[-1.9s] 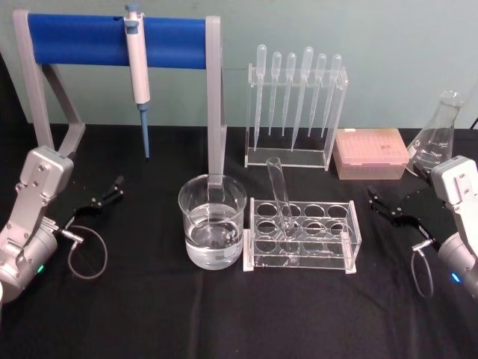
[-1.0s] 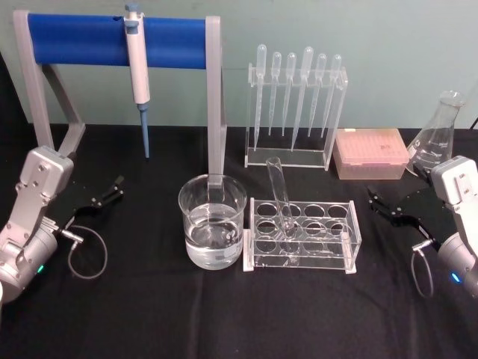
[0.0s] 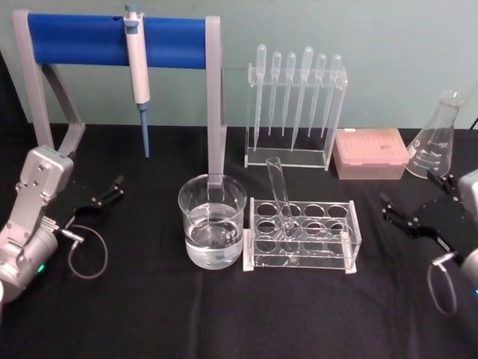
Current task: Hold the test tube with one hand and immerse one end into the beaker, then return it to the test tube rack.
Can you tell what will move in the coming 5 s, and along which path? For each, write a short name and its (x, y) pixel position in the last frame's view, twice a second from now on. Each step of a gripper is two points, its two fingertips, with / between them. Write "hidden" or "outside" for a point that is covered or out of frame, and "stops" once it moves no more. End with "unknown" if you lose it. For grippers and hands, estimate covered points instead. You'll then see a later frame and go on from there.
glass test tube: (284, 212) (284, 212) (284, 212) (284, 212) (284, 208) (293, 184) (305, 157) stops
robot's right gripper: (383, 202)/(428, 177) (313, 225)/(347, 187) (265, 211)/(296, 175) (258, 205)/(285, 176) (265, 196)/(276, 183) (280, 165)/(288, 158) (295, 136)/(304, 129) stops

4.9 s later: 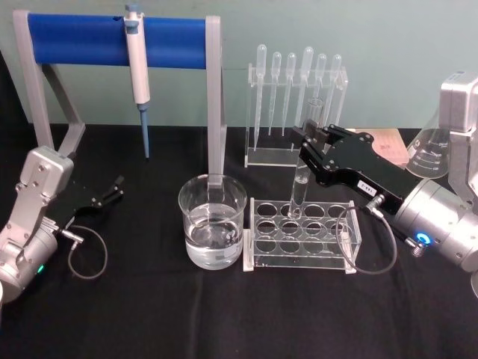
glass test tube: (305, 159) (305, 159) (305, 159) (305, 159) (305, 159) (294, 153) (276, 144) (258, 135) (237, 162) (216, 189) (213, 195)
robot's right gripper: (295, 137)/(304, 131) (295, 137)/(304, 131) (295, 137)/(304, 131) (295, 137)/(304, 131) (295, 137)/(304, 131) (295, 137)/(304, 131) (295, 137)/(304, 131) (243, 112)/(252, 105) (193, 144)/(202, 136) (196, 176)/(204, 168) (203, 177)/(211, 169)

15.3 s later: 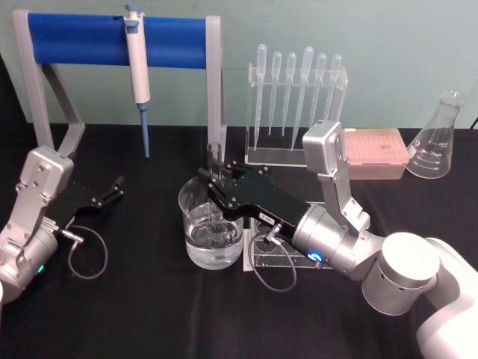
glass test tube: (217, 195) (217, 195) (216, 191) (221, 159) (253, 112) (299, 151) (291, 166) (293, 172) (293, 188) (290, 201) (285, 209)
robot's right gripper: (203, 177)/(211, 169) (203, 177)/(211, 169) (203, 177)/(211, 169) (201, 137)/(210, 128) (246, 90)/(256, 81) (285, 134)/(295, 127) (277, 148)/(287, 141) (278, 155)/(287, 148) (281, 170)/(290, 163) (272, 184)/(281, 177) (272, 196)/(289, 180)

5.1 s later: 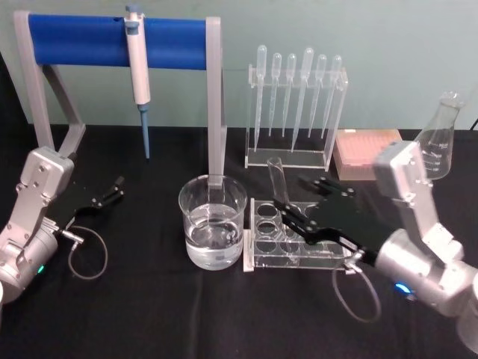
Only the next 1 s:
robot's right gripper: (279, 204)/(301, 185) (353, 197)/(397, 174) (378, 203)/(424, 185)

